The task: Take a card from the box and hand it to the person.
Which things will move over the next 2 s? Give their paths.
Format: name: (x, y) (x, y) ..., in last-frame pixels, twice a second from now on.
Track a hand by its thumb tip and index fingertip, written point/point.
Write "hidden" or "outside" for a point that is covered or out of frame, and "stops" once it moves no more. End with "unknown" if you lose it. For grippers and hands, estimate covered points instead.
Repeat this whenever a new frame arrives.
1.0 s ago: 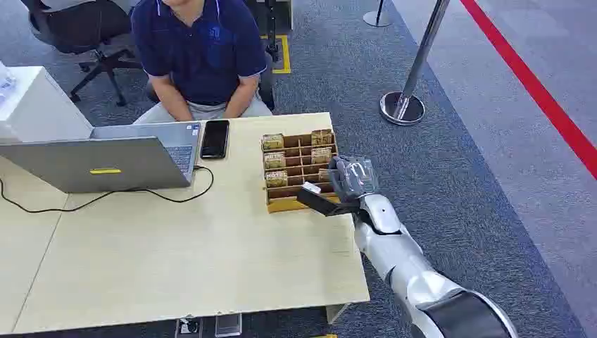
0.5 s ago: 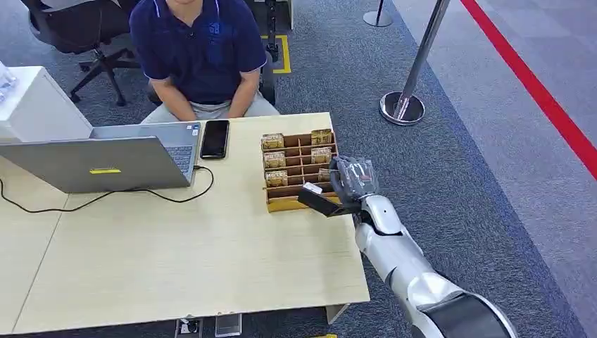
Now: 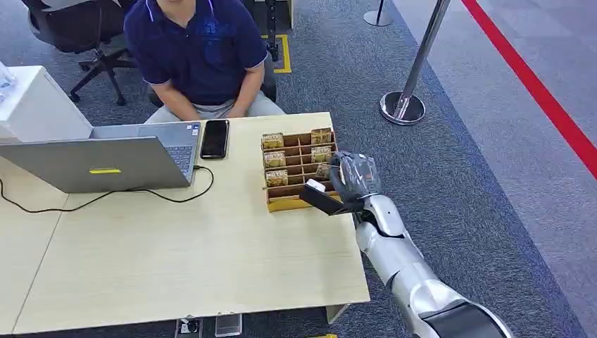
small printed card: (326, 171) (334, 138) (306, 130) (280, 125) (261, 121)
right robot hand: (332, 168)/(333, 163) (339, 139)/(341, 134) (316, 130)/(321, 126) (298, 131)/(306, 113) (292, 144)/(300, 95)
human hand on the left: outside (240, 78)/(236, 102) (274, 111)/(277, 133) (276, 123)/(279, 140) (263, 116)/(262, 129)

